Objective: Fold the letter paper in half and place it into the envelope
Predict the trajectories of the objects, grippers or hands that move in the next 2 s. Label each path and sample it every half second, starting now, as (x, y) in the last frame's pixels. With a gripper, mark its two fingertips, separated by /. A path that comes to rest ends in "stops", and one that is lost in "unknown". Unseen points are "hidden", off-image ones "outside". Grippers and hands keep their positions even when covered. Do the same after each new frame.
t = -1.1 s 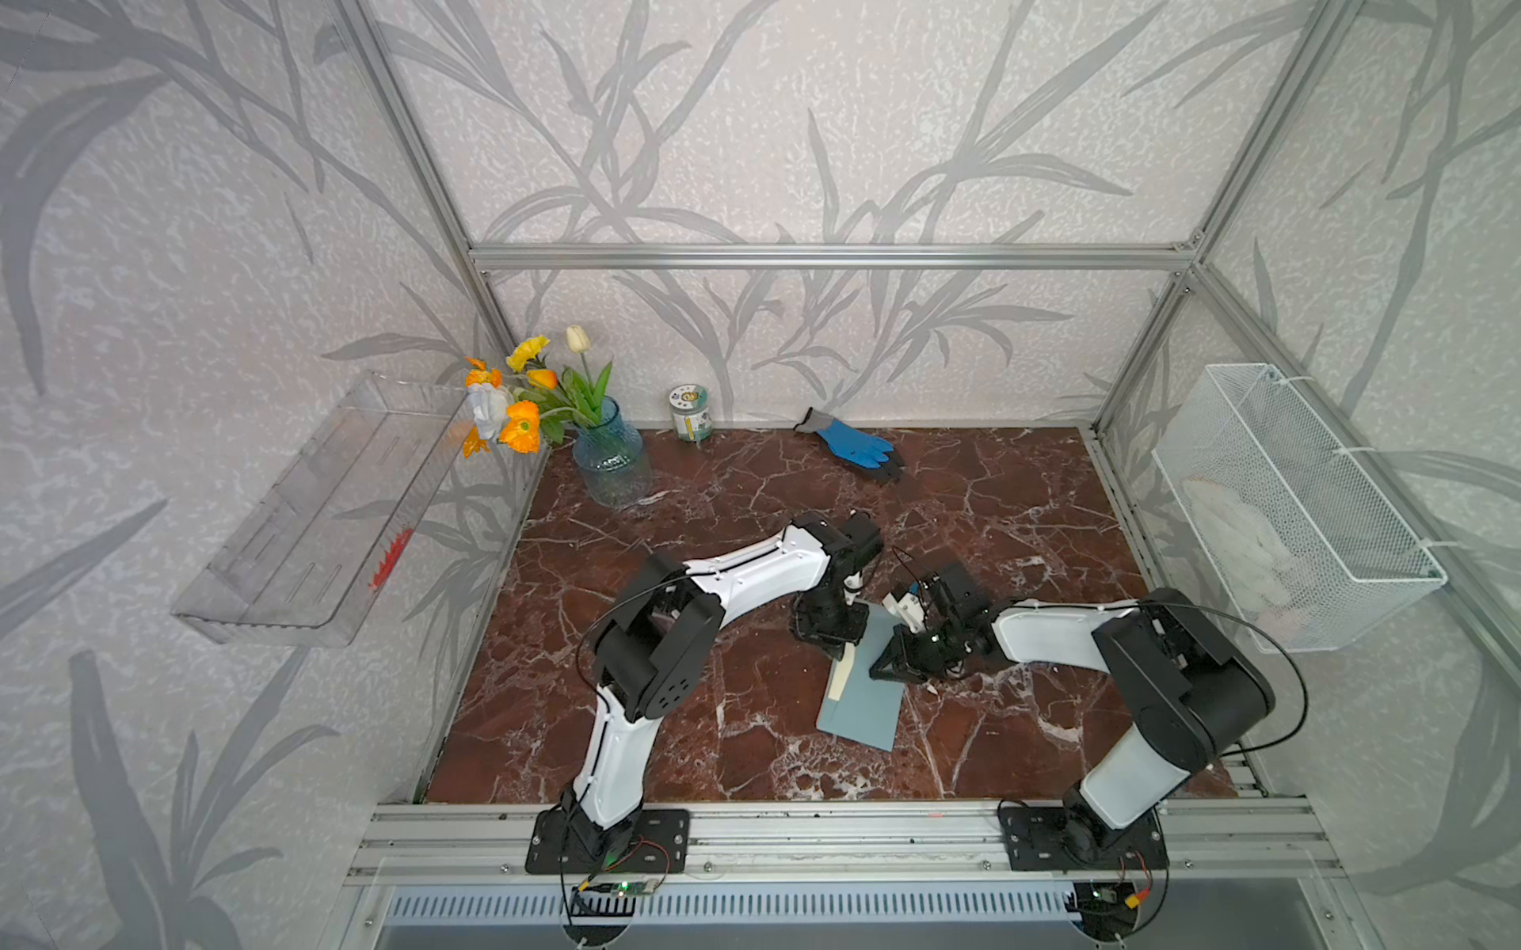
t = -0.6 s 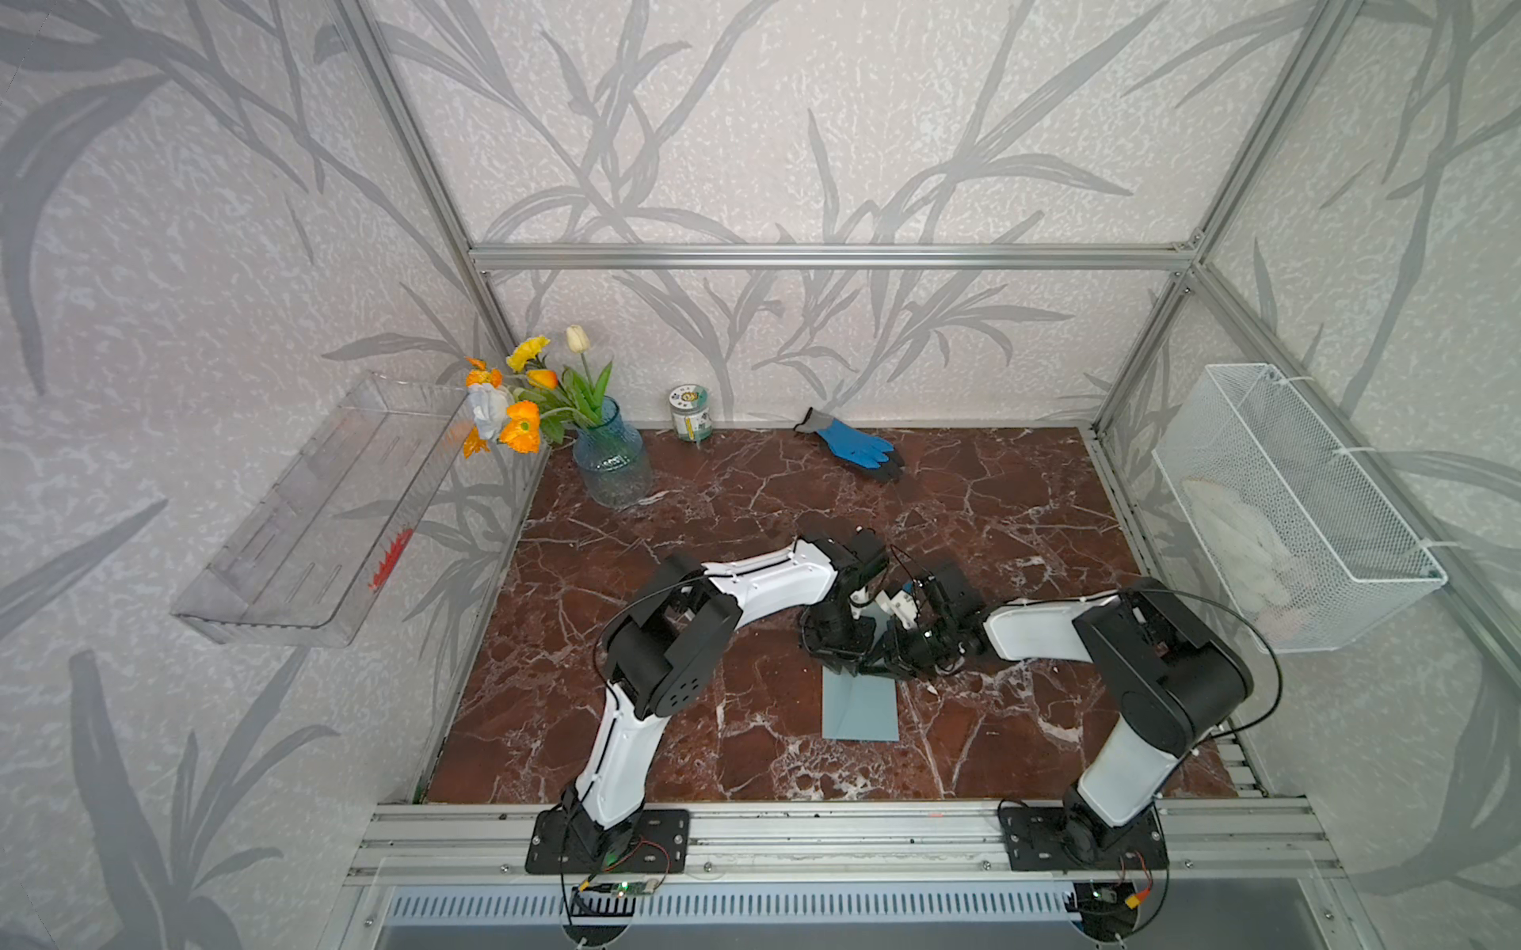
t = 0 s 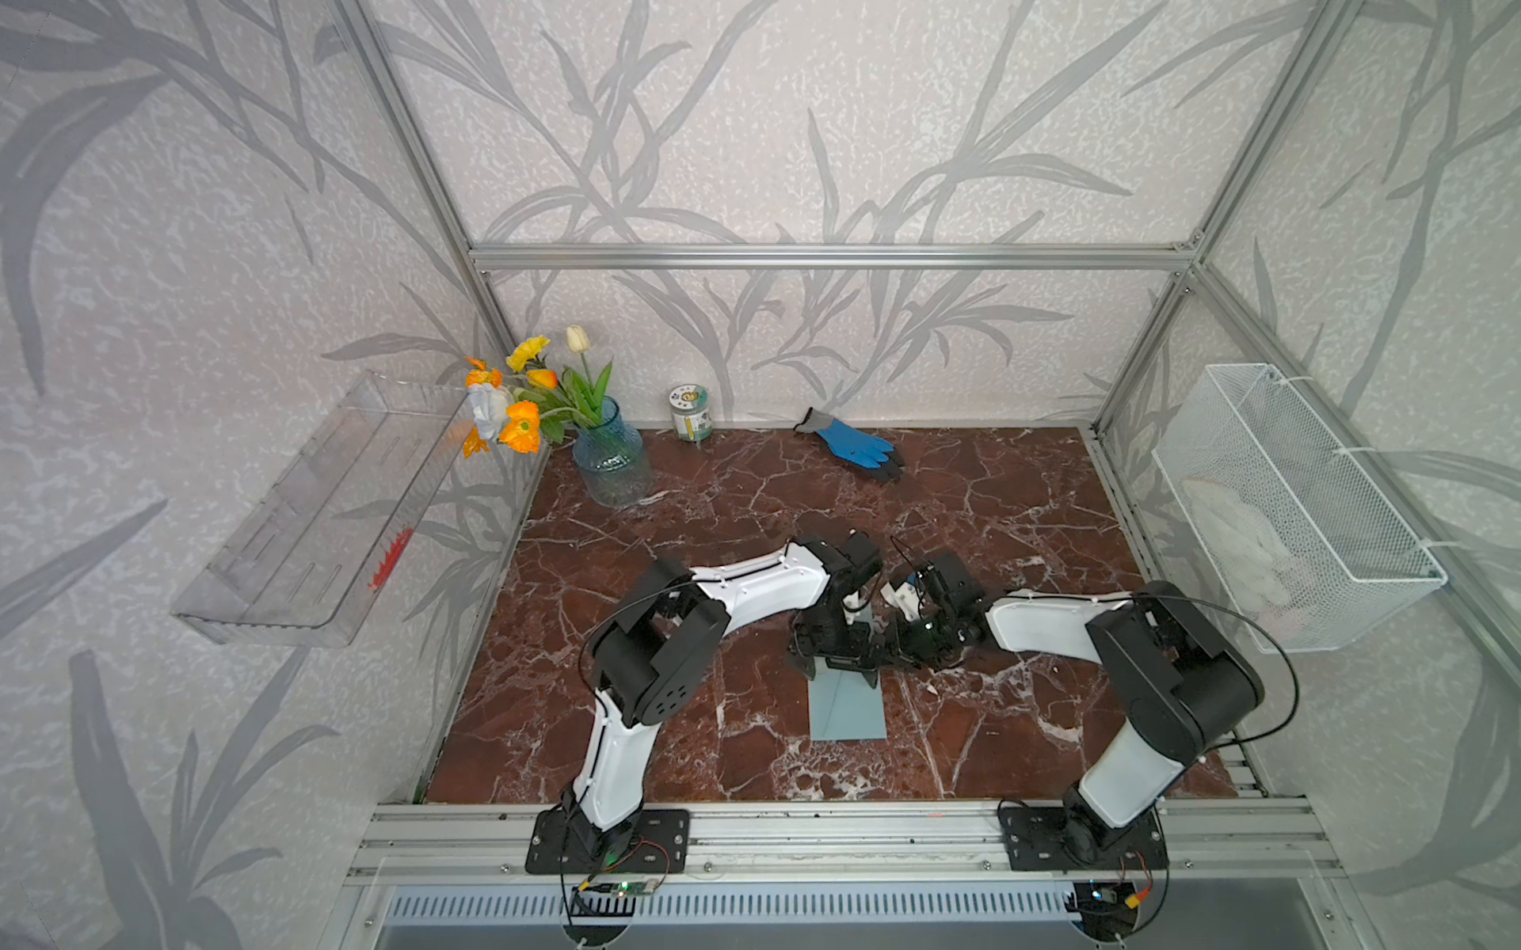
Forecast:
robot's left gripper: (817, 679)/(874, 687) (828, 640)/(885, 649) (669, 531)/(731, 522) (565, 598)/(625, 578) (588, 567)/(646, 553)
robot's right gripper: (865, 662)/(866, 662) (907, 552)/(933, 559) (978, 593)/(1034, 597) (978, 563)/(1033, 558) (981, 543)/(1037, 539)

